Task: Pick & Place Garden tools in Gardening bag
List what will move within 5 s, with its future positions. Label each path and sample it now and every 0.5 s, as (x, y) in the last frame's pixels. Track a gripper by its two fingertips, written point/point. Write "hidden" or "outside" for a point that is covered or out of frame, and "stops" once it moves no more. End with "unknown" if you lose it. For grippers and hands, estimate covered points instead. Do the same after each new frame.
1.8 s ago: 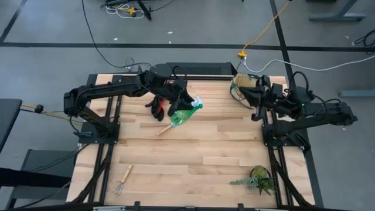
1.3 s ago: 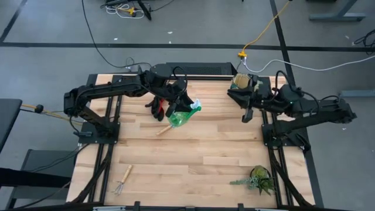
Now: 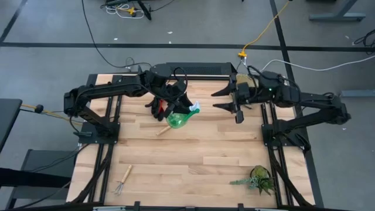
green spray bottle: (180, 118) (179, 119) (178, 120) (178, 120) (177, 120) (179, 119) (183, 118) (182, 118) (183, 118) (185, 111) (190, 103)
robot's left gripper: (195, 109)/(193, 113) (194, 111)/(192, 115) (193, 112)/(191, 116) (193, 112)/(191, 116) (193, 112)/(191, 116) (193, 112)/(191, 116) (194, 110)/(191, 116) (191, 108)/(187, 113) (184, 92)/(181, 98) (182, 80)/(182, 88) (183, 83)/(182, 90)
robot's right gripper: (213, 106)/(211, 96) (203, 113)/(201, 104) (200, 115)/(197, 106) (195, 117)/(192, 108) (195, 115)/(193, 109) (194, 114)/(193, 110) (194, 114)/(193, 111) (195, 115)/(193, 111) (195, 115)/(193, 112) (192, 104)/(192, 101) (194, 98)/(195, 96)

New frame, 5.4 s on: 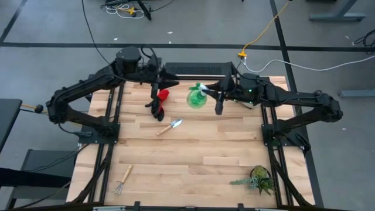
green spray bottle: (197, 97) (211, 90) (225, 83) (238, 76) (244, 76) (246, 77) (243, 77) (239, 77) stops
robot's left gripper: (179, 79)/(179, 83) (174, 79)/(174, 81) (168, 73)/(168, 73) stops
robot's right gripper: (203, 90)/(204, 87) (218, 83)/(219, 81) (231, 75)/(233, 73) (242, 70)/(244, 68) (249, 67)/(251, 66) (250, 70)/(252, 69) (247, 70)/(249, 70) (241, 73)/(243, 72) (242, 76)/(244, 75) (243, 72)/(245, 72) (246, 70)/(248, 70)

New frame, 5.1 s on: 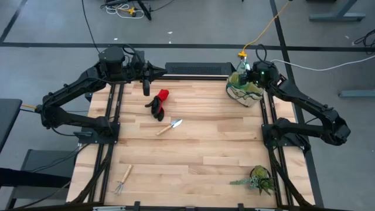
robot's right gripper: (246, 70)/(248, 70) (239, 74)/(241, 73) (239, 73)/(241, 72) (236, 73)/(243, 69) (236, 70)/(244, 67) (238, 72)/(246, 70) (244, 78)/(249, 77) (248, 84)/(248, 83) (248, 88)/(248, 88) (245, 88)/(245, 88) (243, 83)/(243, 83)

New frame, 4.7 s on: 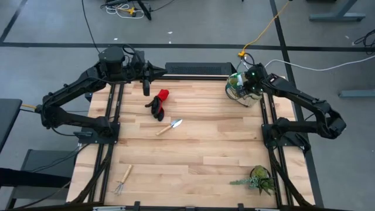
robot's right gripper: (243, 85)/(243, 85) (242, 83)/(242, 83) (246, 89)/(246, 89) (240, 86)/(240, 86) (241, 83)/(241, 83) (243, 85)/(243, 85) (241, 89)/(241, 89) (236, 88)/(236, 88) (236, 83)/(236, 83) (237, 79)/(237, 79) (239, 76)/(239, 76)

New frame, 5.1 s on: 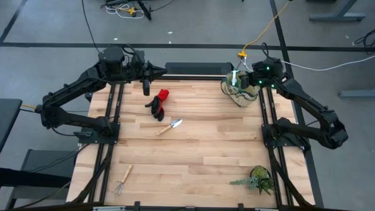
robot's right gripper: (238, 77)/(238, 77) (236, 74)/(236, 74) (238, 65)/(238, 65) (242, 56)/(242, 56) (225, 64)/(226, 64) (224, 70)/(231, 68) (227, 76)/(236, 74) (229, 80)/(235, 78) (233, 80)/(236, 80) (234, 79)/(236, 78) (235, 74)/(237, 73)

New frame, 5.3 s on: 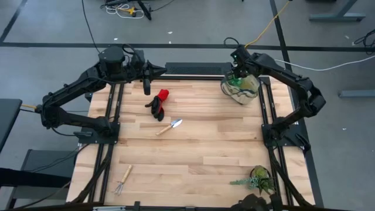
robot's left gripper: (167, 70)/(167, 71) (167, 70)/(167, 71) (167, 70)/(167, 71) (167, 70)/(167, 70) (167, 70)/(167, 71) (167, 70)/(167, 71) (167, 70)/(167, 70) (167, 70)/(167, 70) (165, 77)/(165, 77) (164, 83)/(164, 83) (164, 100)/(164, 100)
robot's right gripper: (237, 74)/(238, 73) (233, 73)/(239, 72) (235, 70)/(242, 67) (233, 73)/(239, 70) (226, 84)/(232, 79) (222, 98)/(227, 92) (221, 119)/(223, 111) (222, 125)/(223, 116) (222, 123)/(224, 114) (222, 120)/(224, 112) (221, 118)/(224, 110)

